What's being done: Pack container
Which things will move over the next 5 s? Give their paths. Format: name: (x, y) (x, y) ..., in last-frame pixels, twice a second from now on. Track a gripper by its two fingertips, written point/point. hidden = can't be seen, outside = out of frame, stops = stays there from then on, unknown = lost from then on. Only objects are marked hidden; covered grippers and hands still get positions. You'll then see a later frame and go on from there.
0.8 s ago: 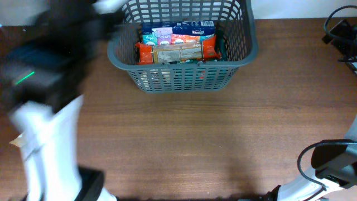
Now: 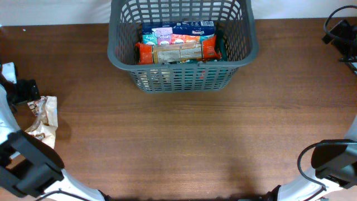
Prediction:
beige and brown snack bag: (38, 122) (41, 120) (45, 107) (60, 56) (103, 51) (146, 46) (156, 54) (157, 63) stops
robot's left gripper: (9, 104)/(38, 96) (38, 118)/(60, 111) (53, 113)/(54, 113) (63, 25)/(63, 25) outside (184, 39)/(184, 39) (175, 20)/(186, 48) outside outside/(31, 21) outside/(40, 38) (0, 49)/(42, 41)
robot's right gripper: (326, 39)/(348, 62) (326, 39)/(348, 62) (326, 39)/(348, 62) (326, 39)/(348, 62) (326, 39)/(348, 62) (326, 39)/(348, 62) (326, 39)/(348, 62) (326, 39)/(348, 62) (319, 37)/(341, 59) (283, 29)/(316, 43) (346, 79)/outside

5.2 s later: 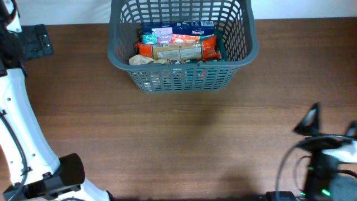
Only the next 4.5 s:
robot's left gripper: (0, 49)/(42, 41) (1, 49)/(42, 41) (1, 49)/(42, 41) (20, 57)/(60, 51) (56, 92)/(97, 90) (85, 112)/(119, 114) (97, 122)/(127, 124) stops
robot's right gripper: (313, 105)/(347, 120) (284, 121)/(312, 133) (279, 123)/(307, 135) stops

